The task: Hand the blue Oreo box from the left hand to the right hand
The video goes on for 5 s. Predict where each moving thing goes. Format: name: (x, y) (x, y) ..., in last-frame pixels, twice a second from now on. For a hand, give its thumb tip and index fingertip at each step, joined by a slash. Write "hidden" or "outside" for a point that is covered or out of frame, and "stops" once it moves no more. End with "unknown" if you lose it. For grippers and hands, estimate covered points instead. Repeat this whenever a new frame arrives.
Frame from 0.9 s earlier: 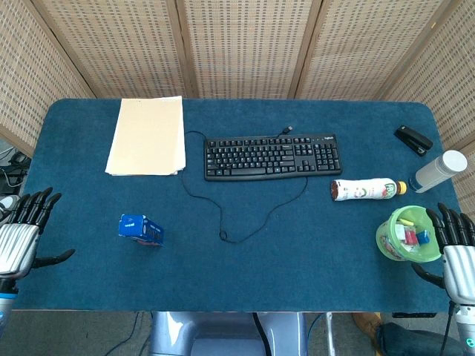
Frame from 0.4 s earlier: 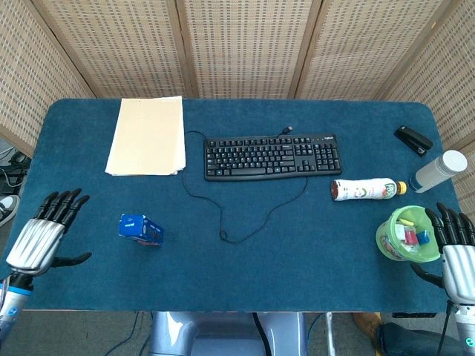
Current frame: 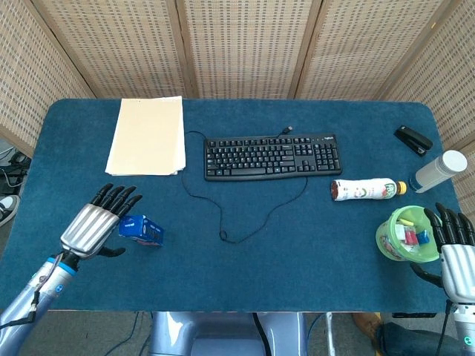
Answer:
blue Oreo box: (141, 230) (141, 230) (141, 230) (152, 219) (186, 208) (232, 200) (255, 202) (264, 194) (266, 197) (267, 200) (271, 200)
left robot hand: (125, 250)/(142, 196) (145, 247)/(164, 198) (143, 242)/(147, 217) (149, 227)/(147, 204) (173, 210)/(169, 189) (213, 199)/(208, 181) (235, 200)/(229, 184) (243, 194)/(237, 179) (247, 196)/(240, 181) (249, 200)/(245, 186) (249, 207)/(237, 177)
right robot hand: (411, 263)/(425, 209) (412, 263)/(427, 208) (413, 263)/(428, 208) (407, 263)/(420, 208) (392, 251)/(403, 194) (362, 237)/(368, 179) (326, 232)/(322, 174) (304, 227)/(292, 171) (285, 220)/(271, 175) (274, 216)/(264, 182) (277, 213)/(268, 183)

